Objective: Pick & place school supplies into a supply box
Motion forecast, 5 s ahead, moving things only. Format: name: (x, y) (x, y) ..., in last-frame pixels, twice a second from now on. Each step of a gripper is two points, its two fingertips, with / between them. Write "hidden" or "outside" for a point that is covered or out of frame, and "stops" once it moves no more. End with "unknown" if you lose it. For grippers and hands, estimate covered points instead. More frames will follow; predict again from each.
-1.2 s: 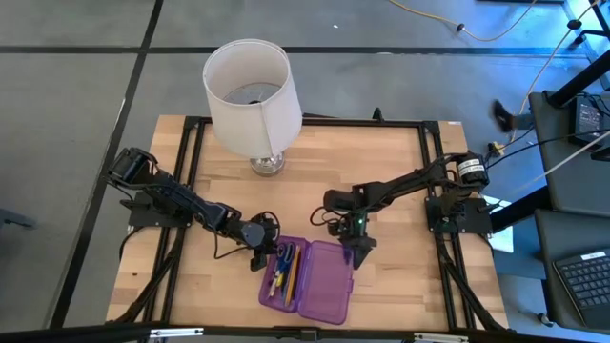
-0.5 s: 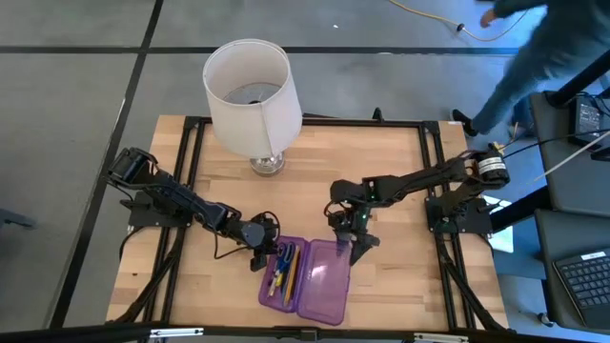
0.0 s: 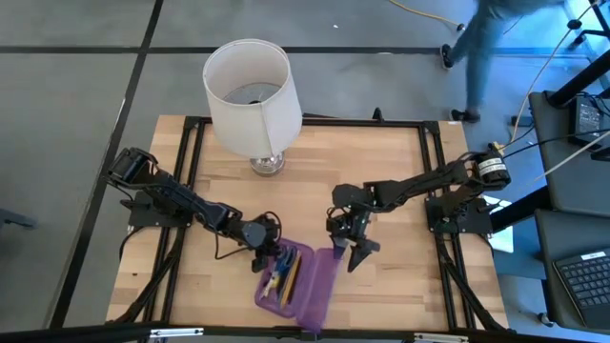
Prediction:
robot's left gripper: (279, 249)/(279, 254) (282, 251)/(282, 256) (262, 251)/(263, 256) (261, 272)/(263, 277) (274, 278)/(275, 282) (276, 265)/(277, 270) (276, 266)/(277, 271) (275, 281)/(275, 286) (276, 283)/(276, 288) (279, 285)/(279, 290) (274, 290)/(272, 295)
robot's right gripper: (349, 272)/(336, 264) (337, 269)/(325, 259) (328, 265)/(317, 252) (319, 259)/(310, 243) (318, 260)/(309, 244) (313, 251)/(309, 230) (312, 266)/(312, 243) (302, 279)/(302, 258) (305, 280)/(307, 259) (307, 277)/(307, 256) (320, 276)/(319, 252)

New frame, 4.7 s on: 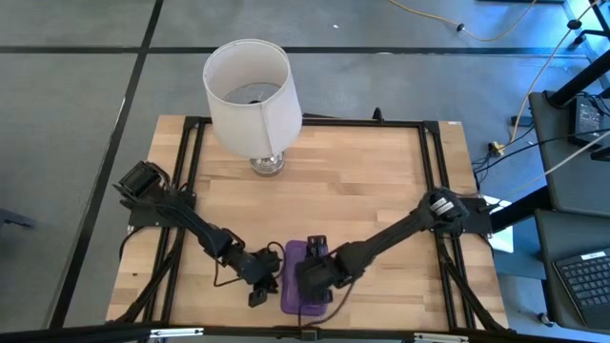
robot's left gripper: (278, 287)/(278, 292) (266, 283)/(263, 289) (252, 247)/(249, 252) (242, 215)/(239, 220) (241, 200)/(238, 205) (238, 197)/(236, 201) (240, 194)/(238, 199) (241, 178)/(241, 183) stops
robot's right gripper: (308, 281)/(306, 259) (336, 275)/(334, 251) (364, 259)/(357, 236) (379, 238)/(371, 218) (386, 227)/(378, 208) (392, 227)/(382, 207) (391, 226)/(382, 206) (384, 210)/(381, 191) stops

